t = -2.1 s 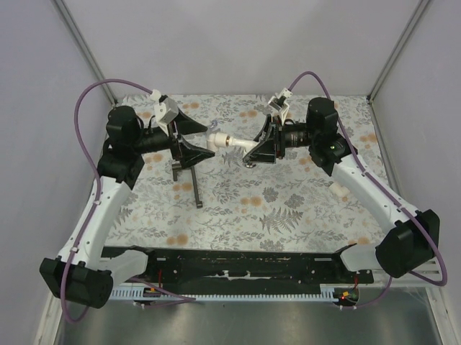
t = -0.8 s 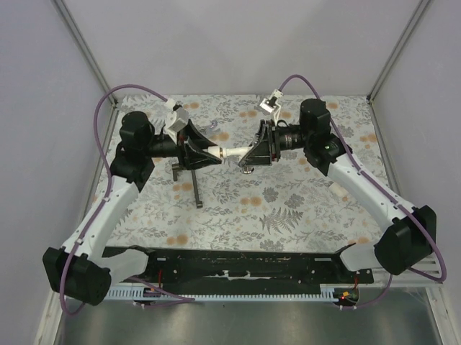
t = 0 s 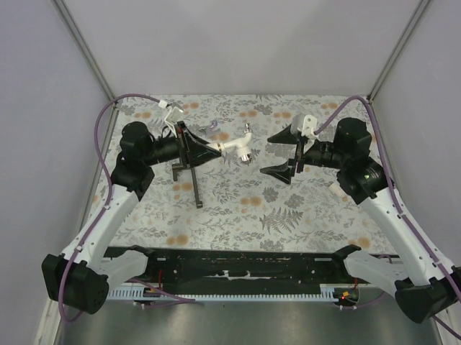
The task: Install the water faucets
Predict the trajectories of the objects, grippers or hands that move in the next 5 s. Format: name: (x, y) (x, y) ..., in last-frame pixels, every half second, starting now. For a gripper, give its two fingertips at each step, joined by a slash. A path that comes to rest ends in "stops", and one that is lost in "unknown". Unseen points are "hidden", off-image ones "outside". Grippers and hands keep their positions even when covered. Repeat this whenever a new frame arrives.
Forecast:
white faucet with elbow fitting: (230, 147) (230, 144) (230, 143) (232, 159) (234, 161) (235, 155) (236, 148) (231, 144) (229, 150) (231, 147) (230, 143)
robot's left gripper: (217, 148)/(220, 152) (220, 144)/(223, 145) (221, 146)/(223, 146) (224, 163)/(227, 168) (223, 161)/(225, 169) (224, 151)/(227, 156) (226, 148)/(230, 150) (222, 146)/(225, 150) (220, 148)/(224, 155) (218, 142)/(223, 144) (218, 141)/(221, 138)
robot's right gripper: (261, 168)/(268, 140) (256, 162)/(264, 131) (247, 156)/(254, 128) (239, 145)/(247, 127) (244, 157)/(255, 143) (268, 151)/(281, 132) (256, 159)/(262, 140) (246, 145)/(250, 137) (245, 152)/(252, 147) (257, 161)/(265, 139) (246, 170)/(254, 141)

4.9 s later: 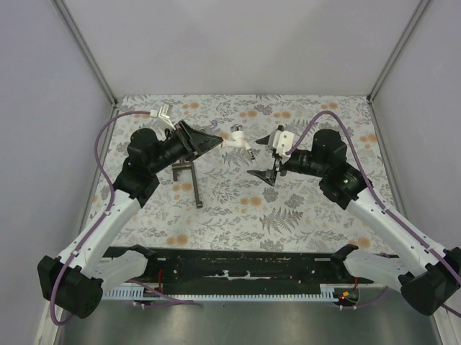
white faucet with elbow fitting: (230, 143) (229, 142) (227, 147) (225, 163) (215, 151) (217, 146) (219, 142) (220, 142) (225, 146) (225, 170) (223, 161)
robot's left gripper: (218, 141)/(221, 138) (218, 140)/(222, 136) (217, 138)/(222, 138) (213, 157)/(217, 167) (202, 148)/(209, 148) (205, 142)/(210, 137) (208, 139)/(212, 133) (210, 140)/(214, 133) (213, 140)/(219, 141) (218, 170)/(219, 182) (215, 160)/(219, 168)
robot's right gripper: (248, 170)/(255, 142) (246, 158)/(254, 138) (246, 153)/(250, 146) (242, 163)/(246, 159) (256, 165)/(267, 147) (241, 169)/(250, 142) (231, 167)/(239, 139) (226, 153)/(232, 135) (230, 161)/(235, 142) (238, 177)/(239, 167) (250, 164)/(258, 141)

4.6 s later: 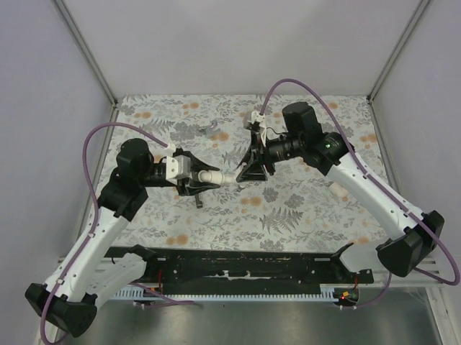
white faucet with elbow fitting: (225, 176) (222, 156) (218, 143) (219, 144) (223, 157) (224, 169) (225, 162) (225, 149) (224, 151) (221, 160) (219, 171)
robot's left gripper: (219, 172)/(219, 184) (213, 151)/(219, 156) (209, 141)/(214, 138) (210, 143)/(215, 140) (217, 148)/(221, 156) (216, 168)/(217, 181) (214, 153)/(219, 157) (211, 146)/(216, 143) (212, 146)/(216, 142) (213, 157)/(217, 167) (210, 171)/(213, 185)
robot's right gripper: (238, 177)/(239, 168) (251, 165)/(260, 137) (226, 166)/(235, 138) (227, 146)/(230, 138) (237, 160)/(238, 152) (241, 176)/(241, 169) (253, 164)/(263, 138) (231, 172)/(239, 143) (229, 154)/(234, 141) (230, 166)/(232, 152) (231, 182)/(229, 170)

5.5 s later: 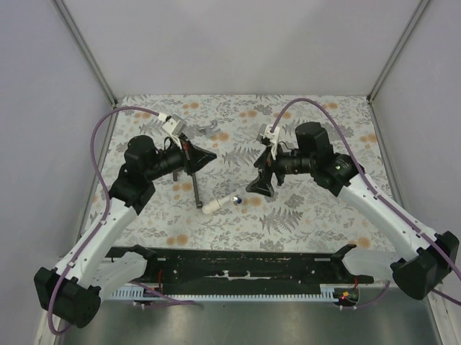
white faucet with elbow fitting: (223, 202) (224, 209) (224, 209) (226, 204) (232, 177) (236, 176) (239, 174) (241, 173) (236, 175) (232, 179) (235, 178)
robot's left gripper: (215, 154)/(215, 154) (205, 153)/(211, 154) (188, 169)/(203, 170) (191, 181)/(207, 186) (213, 185)/(225, 200) (218, 181)/(232, 197) (227, 179)/(236, 188) (225, 178)/(232, 186) (213, 177)/(221, 185) (225, 182)/(228, 190) (233, 182)/(233, 189)
robot's right gripper: (247, 188)/(254, 165) (240, 183)/(252, 166) (237, 209)/(247, 195) (242, 208)/(245, 204) (244, 186)/(251, 180) (249, 182)/(258, 177) (247, 181)/(256, 177) (249, 182)/(258, 181) (249, 168)/(266, 158) (257, 184)/(265, 162) (250, 189)/(253, 167)

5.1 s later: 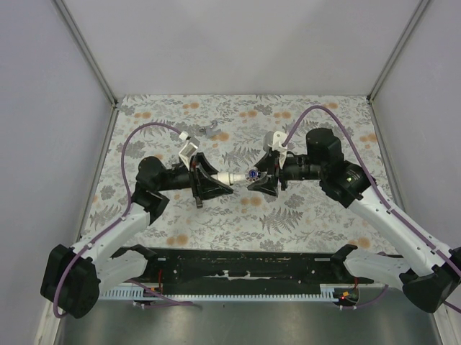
white faucet with elbow fitting: (236, 178) (228, 175) (222, 173) (225, 173) (229, 175) (226, 179) (226, 171) (297, 145) (313, 138) stops
robot's left gripper: (233, 182)/(233, 189) (226, 184)/(228, 191) (214, 176)/(220, 187) (215, 170)/(223, 187) (224, 173)/(226, 186) (219, 178)/(221, 192) (210, 165)/(219, 185) (159, 164)/(183, 165) (150, 184)/(174, 178) (141, 184)/(165, 176) (113, 177)/(140, 168)
robot's right gripper: (248, 186)/(250, 170) (242, 179)/(242, 177) (234, 175)/(234, 174) (239, 173)/(240, 171) (241, 177)/(241, 175) (238, 181)/(238, 179) (242, 173)/(243, 171) (305, 144)/(307, 145) (311, 134)/(317, 140) (324, 143)/(338, 158) (353, 139)/(373, 156)

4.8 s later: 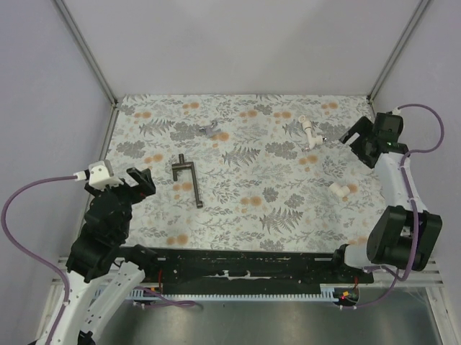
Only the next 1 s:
robot's left gripper: (121, 178)/(147, 169) (111, 178)/(139, 169) (117, 181)/(144, 174)
robot's right gripper: (342, 141)/(361, 158) (367, 139)/(391, 156) (354, 145)/(384, 156)

